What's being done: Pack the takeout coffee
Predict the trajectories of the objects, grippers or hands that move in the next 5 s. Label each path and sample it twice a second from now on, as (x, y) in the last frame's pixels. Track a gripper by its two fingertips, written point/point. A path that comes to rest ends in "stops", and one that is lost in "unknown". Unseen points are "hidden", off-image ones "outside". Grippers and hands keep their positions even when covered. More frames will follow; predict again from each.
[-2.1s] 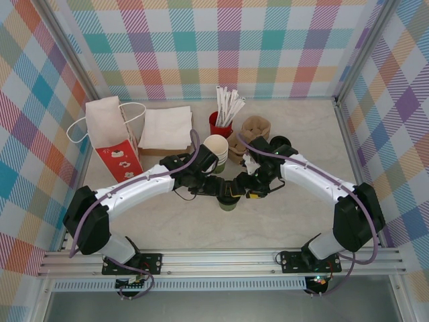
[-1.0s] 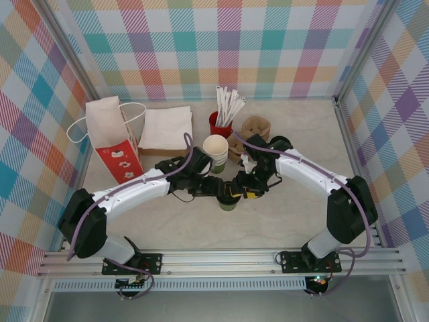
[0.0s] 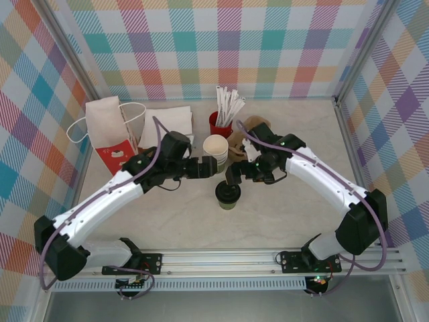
green coffee cup with black lid: (228, 196) (228, 196) (228, 196) (228, 196) (228, 196) (231, 196) (249, 188) (274, 172) (283, 167) stops
robot's left gripper: (193, 167)/(214, 166) (169, 161)/(193, 158) (166, 161)/(191, 158) (165, 163)/(190, 160) (164, 164)/(189, 161) (163, 165)/(188, 162) stops
robot's right gripper: (230, 182)/(252, 180) (222, 190)/(245, 181) (219, 197)/(240, 185) (218, 200)/(239, 189) (217, 202)/(238, 190) (220, 202)/(238, 192) (238, 192)/(258, 185) (266, 171)/(286, 170) (272, 166)/(293, 165) (272, 162)/(296, 162) (273, 146)/(296, 147)

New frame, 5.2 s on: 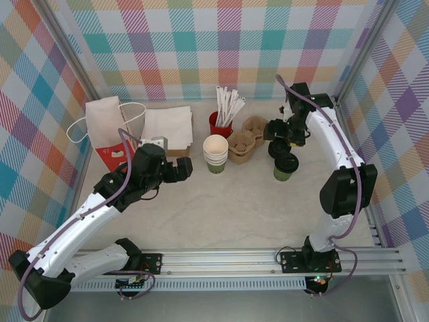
red and white paper bag: (115, 140) (115, 140) (115, 140) (115, 140) (115, 140) (115, 140) (115, 140) (114, 142) (116, 148) (120, 157) (148, 156)
robot's left gripper: (161, 165)/(187, 162) (162, 166)/(187, 163) (162, 167)/(187, 164) (156, 161)/(183, 159) (129, 133)/(158, 129) (106, 125)/(133, 117) (118, 132)/(135, 128) (124, 134)/(127, 133) (121, 138)/(121, 138) (128, 147)/(128, 147) (150, 156)/(150, 156)
robot's right gripper: (268, 140)/(287, 144) (260, 126)/(273, 136) (260, 128)/(268, 136) (259, 127)/(267, 134) (259, 127)/(267, 134) (259, 127)/(267, 134) (259, 128)/(267, 135) (259, 130)/(266, 135) (260, 130)/(265, 134) (261, 132)/(263, 133) (263, 127)/(264, 128)

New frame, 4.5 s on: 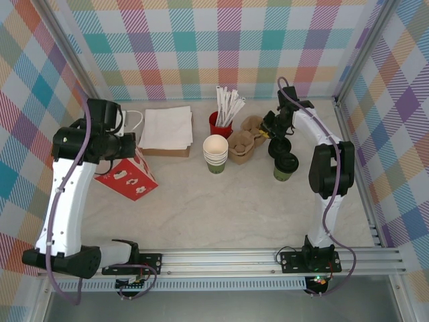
red and white paper bag: (120, 157) (148, 156) (168, 164) (178, 170) (184, 174) stops
brown pulp cup carrier: (248, 138) (249, 138) (251, 133) (260, 125) (265, 119) (252, 124) (244, 125) (243, 125) (239, 133) (244, 141) (246, 143)
robot's left gripper: (128, 147)/(128, 147) (150, 156)/(150, 156) (176, 164)/(176, 164) (190, 172)/(193, 173) (185, 161)/(206, 166) (180, 133)/(198, 135) (216, 136)/(225, 135) (220, 140)/(224, 140) (220, 146)/(221, 146) (228, 155)/(228, 155) (230, 156)/(231, 157)
robot's right gripper: (261, 132)/(263, 133) (263, 127)/(264, 128) (266, 120)/(267, 121) (277, 110)/(278, 111) (280, 110)/(281, 111) (268, 113)/(269, 113) (261, 114)/(262, 115) (261, 112)/(261, 112) (264, 121)/(272, 123) (258, 142)/(270, 127) (243, 151)/(250, 130)

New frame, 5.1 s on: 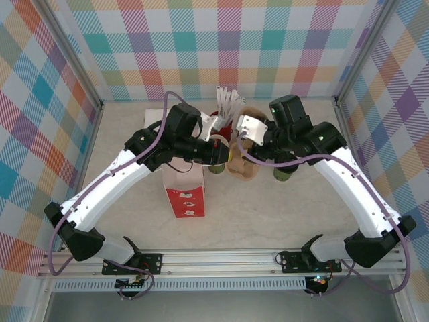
brown pulp cup carrier: (246, 144) (245, 142) (245, 142) (241, 142) (220, 138) (199, 135) (192, 144) (185, 152) (182, 158) (186, 161) (189, 163)
robot's left gripper: (230, 157)/(231, 157) (230, 156)/(231, 156) (230, 155)/(231, 155) (225, 155)/(232, 156) (171, 133)/(183, 131) (152, 156)/(162, 150) (157, 167)/(164, 163) (158, 171)/(165, 166) stops
robot's right gripper: (243, 152)/(249, 131) (244, 149)/(248, 134) (242, 151)/(245, 137) (242, 151)/(245, 139) (230, 142)/(233, 130) (195, 142)/(196, 131) (177, 154)/(178, 145) (174, 160)/(176, 152) (180, 161)/(183, 154) (185, 159)/(188, 151) (188, 164)/(190, 156)

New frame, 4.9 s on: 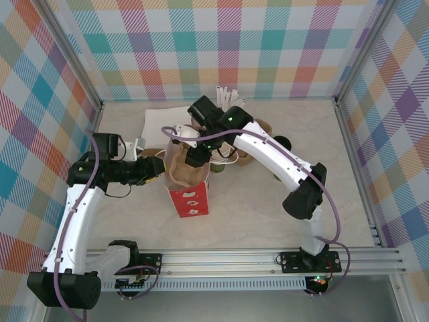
brown pulp cup carrier: (188, 162) (191, 166) (192, 169) (192, 171) (192, 173) (192, 175) (192, 176) (192, 179) (192, 184) (193, 187) (193, 190)
robot's left gripper: (160, 173)/(167, 168) (160, 170)/(166, 166) (160, 170)/(166, 166) (159, 170)/(166, 165) (147, 165)/(157, 159) (133, 161)/(146, 156) (134, 162)/(146, 157) (135, 162)/(147, 157) (135, 162)/(148, 157) (137, 163)/(151, 157) (140, 162)/(153, 156)
robot's right gripper: (188, 162)/(190, 154) (190, 172)/(191, 163) (193, 177)/(194, 168) (194, 179)/(195, 171) (195, 181)/(195, 172) (196, 183)/(196, 173) (196, 185)/(196, 171) (196, 187)/(196, 168) (192, 186)/(193, 162) (189, 178)/(190, 153) (185, 158)/(191, 128)

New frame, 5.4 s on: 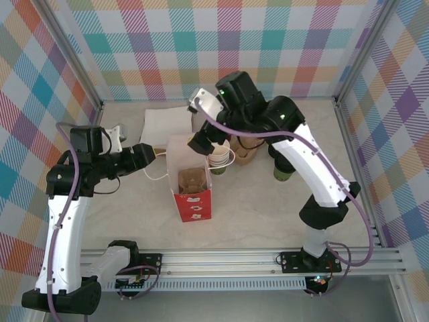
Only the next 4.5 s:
red and white paper bag: (190, 178) (190, 178) (190, 178) (191, 178) (195, 177) (199, 177) (203, 176) (204, 173) stops
brown pulp cup carrier: (193, 190) (193, 190) (193, 190) (194, 190) (199, 190) (204, 190) (208, 189) (207, 187) stops
robot's left gripper: (141, 159)/(154, 153) (143, 159)/(156, 153) (145, 150)/(158, 144) (161, 128)/(175, 130) (178, 130)/(190, 139) (184, 136)/(185, 138) (175, 148)/(176, 148) (174, 153)/(177, 153) (162, 151)/(177, 151) (153, 152)/(171, 152)
robot's right gripper: (192, 139)/(207, 113) (242, 127)/(266, 113) (276, 149)/(301, 147) (277, 160)/(301, 163) (276, 160)/(299, 163) (276, 161)/(299, 163) (278, 164)/(301, 168) (277, 171)/(300, 175) (274, 164)/(297, 167) (273, 163)/(295, 165)

